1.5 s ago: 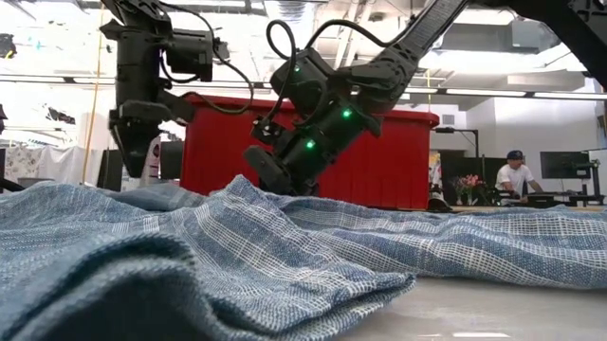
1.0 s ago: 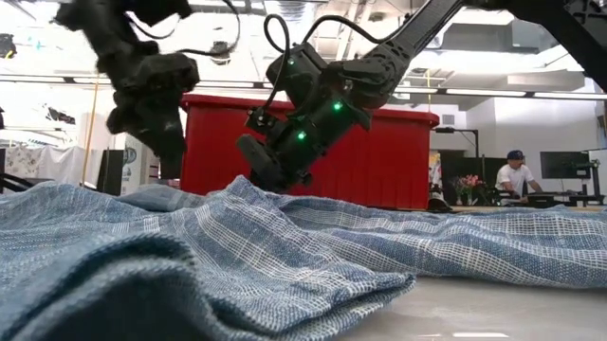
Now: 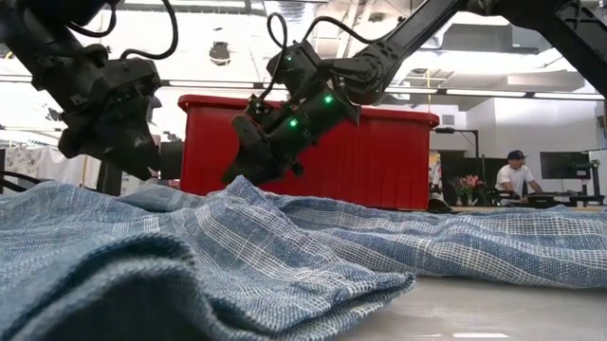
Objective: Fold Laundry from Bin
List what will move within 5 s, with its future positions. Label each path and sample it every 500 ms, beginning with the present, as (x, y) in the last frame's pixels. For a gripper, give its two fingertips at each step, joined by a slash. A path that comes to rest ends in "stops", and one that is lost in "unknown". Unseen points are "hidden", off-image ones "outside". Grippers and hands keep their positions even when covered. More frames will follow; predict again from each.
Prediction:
left gripper: (148, 180)/(158, 170) (150, 178)/(160, 167) (151, 176)/(162, 164) (153, 173)/(163, 162) (135, 188)/(153, 179) (141, 179)/(156, 167) (130, 189)/(146, 180) (119, 198)/(136, 194) (120, 199)/(136, 194) (126, 174)/(144, 167) (120, 184)/(141, 180)
right gripper: (223, 181)/(231, 183) (231, 188)/(241, 188) (240, 194)/(250, 194) (249, 201)/(259, 200) (253, 205)/(267, 202) (260, 209)/(271, 206) (255, 201)/(265, 198) (250, 192)/(259, 190) (276, 207)/(286, 204) (240, 190)/(253, 189) (232, 191)/(247, 191)

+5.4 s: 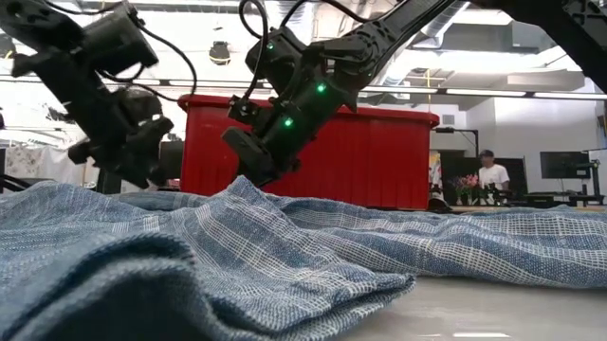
left gripper: (145, 188)/(163, 185) (155, 194)/(168, 191) (140, 207)/(152, 204) (146, 207)/(153, 204) (159, 190)/(166, 189) (163, 193)/(169, 191) (164, 192)/(170, 190) (163, 187)/(168, 186) (162, 183)/(167, 182) (155, 189)/(159, 187) (168, 182)/(177, 179)
right gripper: (232, 191)/(247, 191) (232, 191)/(247, 191) (232, 191)/(247, 191) (234, 192)/(248, 192) (239, 196)/(251, 195) (242, 198)/(255, 196) (245, 200)/(257, 198) (247, 201)/(259, 199) (249, 203)/(261, 200) (254, 206)/(266, 203) (254, 206)/(266, 203)

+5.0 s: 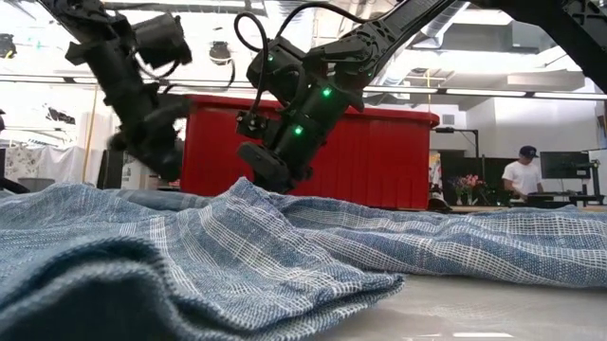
left gripper: (168, 182)/(177, 179) (158, 206)/(175, 200) (151, 212)/(168, 206) (143, 213)/(159, 207) (139, 214)/(153, 208) (138, 213)/(151, 208) (127, 211)/(138, 206) (99, 191)/(108, 187) (61, 160)/(68, 156) (24, 129)/(28, 125) outside
right gripper: (254, 206)/(266, 203) (263, 204)/(273, 202) (316, 201)/(323, 199) (376, 213)/(383, 211) (408, 196)/(413, 193) (467, 218)/(476, 214) (472, 224)/(487, 221) (489, 211)/(505, 209) (524, 190)/(537, 187) (560, 168)/(569, 165) (574, 181)/(582, 178)

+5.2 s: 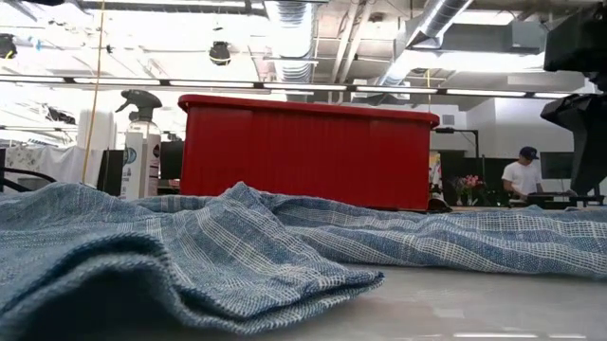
blue plaid shirt: (230, 249) (230, 249) (230, 249) (228, 250) (224, 249) (221, 248) (221, 248) (210, 244) (197, 239) (195, 199) (223, 176)
right gripper: (574, 196)/(581, 193) (574, 196)/(581, 193) (574, 197)/(582, 194) (578, 201)/(586, 198) (586, 176)/(594, 173) outside outside outside outside outside outside

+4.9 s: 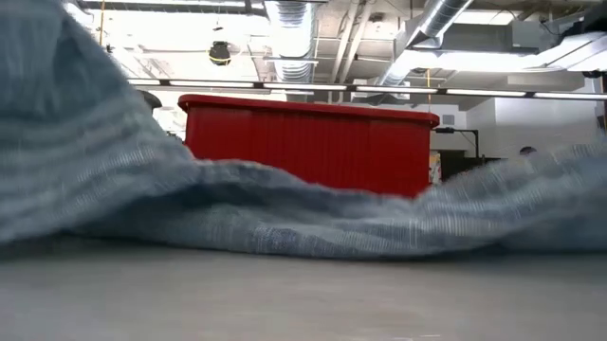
blue plaid shirt: (218, 178) (245, 166) (241, 171) (241, 170) (245, 171) (253, 180) (249, 182) (247, 181) (247, 180) (246, 180) (241, 182)
left gripper: outside outside outside outside outside (107, 56)/(117, 52) (110, 52)/(120, 49) (118, 49)/(128, 45) (131, 49)/(141, 45) (135, 51)/(144, 47) (139, 56)/(149, 53)
right gripper: outside outside (559, 143)/(567, 144) (544, 143)/(552, 144) (522, 145)/(529, 145) (511, 151)/(519, 152) (514, 167)/(522, 167) (513, 171)/(521, 171) (503, 171)/(510, 171) (499, 173)/(506, 173) (498, 182)/(505, 182)

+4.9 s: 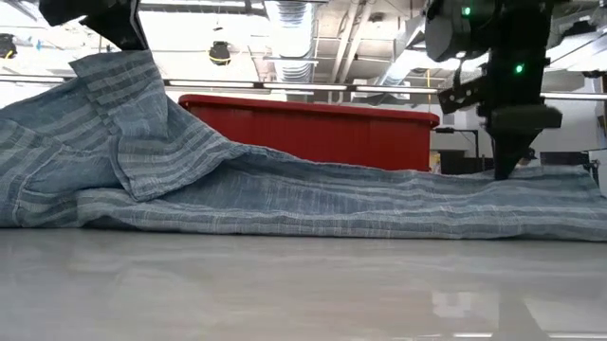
blue plaid shirt: (243, 182) (235, 185) (222, 189) (231, 201) (243, 206) (261, 211) (261, 211) (261, 211) (260, 211) (262, 213) (267, 213)
left gripper: (139, 56)/(149, 52) (139, 58)/(148, 55) (141, 66)/(150, 63) (132, 102)/(141, 97) (133, 113)/(142, 107) (132, 109)/(138, 99) (93, 95)/(97, 89) outside outside outside outside
right gripper: (497, 180)/(505, 180) (500, 190)/(507, 190) (502, 184)/(509, 182) (469, 171)/(481, 174) (477, 216)/(494, 217) (477, 217)/(495, 218) (475, 217)/(493, 218) (474, 217)/(492, 218) (476, 218)/(494, 219) (495, 222)/(511, 223) (514, 225)/(529, 226)

